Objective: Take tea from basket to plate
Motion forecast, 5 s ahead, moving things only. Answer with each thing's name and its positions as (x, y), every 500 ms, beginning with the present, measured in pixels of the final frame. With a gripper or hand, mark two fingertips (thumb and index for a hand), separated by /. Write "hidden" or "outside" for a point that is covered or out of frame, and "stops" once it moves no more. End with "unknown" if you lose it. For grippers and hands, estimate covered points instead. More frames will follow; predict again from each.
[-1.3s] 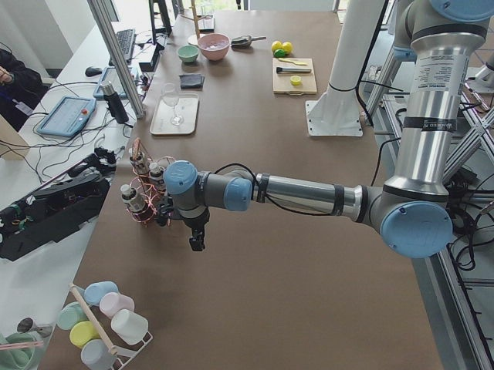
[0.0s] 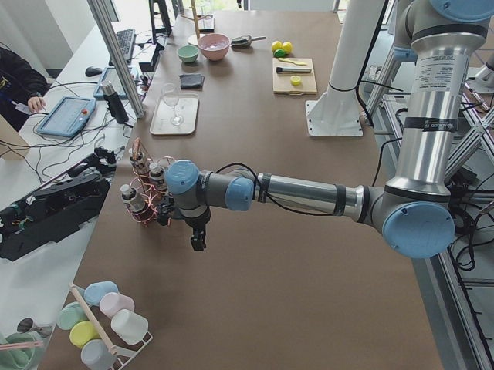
person's hand: (32, 110)/(39, 109) (32, 110)/(39, 109) (32, 110)/(39, 109) (32, 110)/(39, 109) (32, 110)/(39, 109) (32, 110)/(39, 109) (32, 110)/(39, 109) (32, 110)/(39, 109) (32, 110)/(39, 109) (32, 110)/(39, 109) (20, 90)/(25, 91)
robot's left gripper: (203, 247)/(207, 222) (203, 247)/(207, 222) (204, 247)/(208, 222) (204, 246)/(208, 221) (192, 237)/(200, 212) (163, 204)/(181, 184) (138, 176)/(163, 162) (120, 164)/(148, 158) (116, 146)/(144, 144) (121, 150)/(147, 148) (130, 154)/(141, 153)

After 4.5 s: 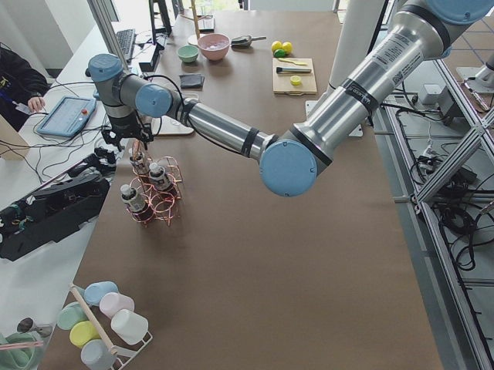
copper wire basket: (155, 190) (157, 189) (161, 181) (174, 163) (196, 146) (219, 130) (239, 116) (253, 105) (257, 103) stops
tea bottle: (141, 167) (142, 166) (145, 159) (158, 142) (182, 127) (206, 111) (226, 98) (242, 88) (246, 86) stops
tea bottle: (136, 203) (138, 202) (142, 195) (156, 178) (181, 161) (206, 143) (227, 127) (242, 114) (246, 111) stops
tea bottle: (161, 180) (163, 178) (167, 172) (181, 156) (205, 140) (228, 124) (247, 110) (261, 99) (265, 97) stops
person's hand: (32, 110)/(39, 109) (19, 88)/(24, 90) (9, 73)/(13, 77) (5, 69)/(9, 74) outside outside outside outside outside (8, 84)/(4, 92) (13, 89)/(12, 95)
robot's left gripper: (121, 150)/(147, 148) (130, 154)/(140, 153) (133, 146)/(140, 146) (151, 122)/(158, 122) (173, 107)/(180, 107) (200, 97)/(206, 97) (231, 75)/(236, 74) (247, 64)/(252, 64) (252, 66)/(257, 65) (255, 68)/(260, 68) (256, 65)/(261, 65)
robot's right gripper: (243, 9)/(243, 2) (244, 9)/(244, 2) (244, 9)/(244, 2) (244, 9)/(244, 3) (244, 9)/(244, 4) (241, 10)/(244, 5) (239, 14)/(243, 9) (237, 25)/(243, 19) (233, 35)/(241, 29) (233, 44)/(241, 37) (229, 48)/(239, 42)

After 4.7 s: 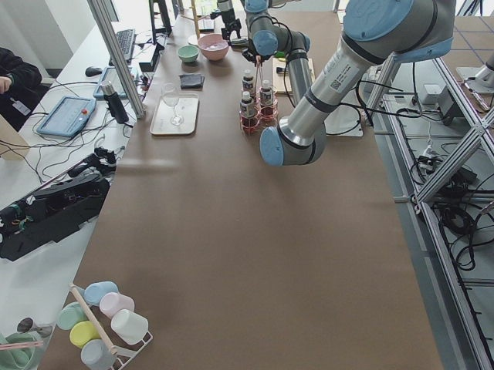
tea bottle: (249, 86) (249, 86) (249, 86) (249, 86) (249, 86) (249, 86) (245, 78) (229, 63) (211, 49) (189, 58) (184, 63)
person's hand: (8, 84)/(4, 92) (16, 91)/(15, 97) (25, 98)/(27, 102) (32, 105)/(38, 106) stops
robot's right gripper: (232, 46)/(240, 39) (229, 51)/(240, 45) (233, 63)/(244, 56) (238, 73)/(249, 66) (243, 77)/(252, 70) (246, 77)/(250, 74) (243, 69)/(248, 66) (233, 39)/(239, 38) (212, 28)/(218, 27) (186, 38)/(192, 37) (178, 50)/(183, 49)

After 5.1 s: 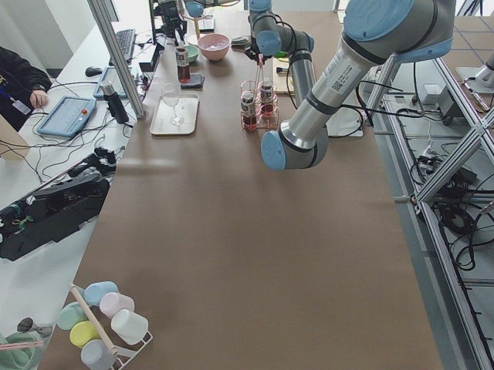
copper wire basket: (259, 102) (256, 95) (244, 103) (230, 112) (213, 133) (196, 153) (180, 170) (166, 180) (151, 190) stops
tea bottle: (183, 64) (177, 78) (178, 83) (178, 87) hidden hidden hidden hidden (176, 91) stops
tea bottle: (249, 110) (245, 105) (234, 114) (222, 125) (201, 146) (181, 168) (162, 184) (145, 195) (129, 205) stops
tea bottle: (267, 97) (263, 91) (251, 98) (239, 106) (222, 127) (205, 148) (188, 164) (173, 174) (158, 183) stops
person's hand: (33, 106)/(39, 106) (33, 106)/(39, 106) (33, 106)/(39, 106) (33, 105)/(39, 106) (32, 104)/(37, 105) (30, 102)/(36, 104) (26, 97)/(31, 100) (18, 88)/(19, 93) (10, 79)/(7, 86) (14, 84)/(13, 90) (24, 95)/(26, 99)
robot's left gripper: (258, 64)/(262, 64) (253, 59)/(258, 58) (244, 65)/(250, 65) (225, 73)/(231, 72) (205, 96)/(211, 96) (182, 118)/(188, 119) (156, 128)/(163, 129) (142, 141)/(149, 142) (127, 153)/(134, 154) (119, 156)/(126, 157) (118, 155)/(126, 156)
robot's right gripper: (178, 52)/(183, 51) (175, 62)/(180, 61) (176, 68)/(180, 66) (177, 71)/(181, 69) (175, 73)/(183, 69) (177, 66)/(187, 60) (194, 52)/(199, 45) (224, 40)/(225, 32) (238, 21)/(237, 14) (249, 13)/(248, 5) (252, 11)/(252, 3)

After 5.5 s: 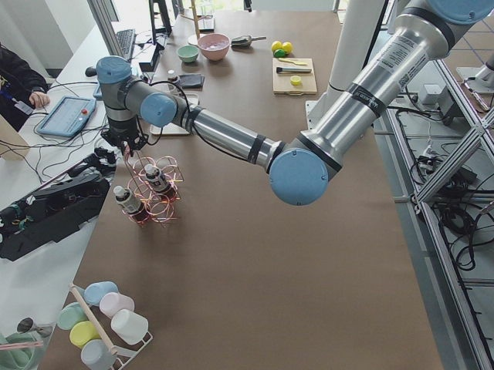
robot's left gripper: (124, 155)/(131, 156) (127, 155)/(134, 156) (127, 154)/(134, 155) (121, 151)/(139, 154) (117, 144)/(144, 149) (114, 125)/(144, 126) (140, 149)/(156, 129) (168, 217)/(174, 190) (188, 259)/(188, 230) (198, 259)/(196, 231) (209, 252)/(206, 225)

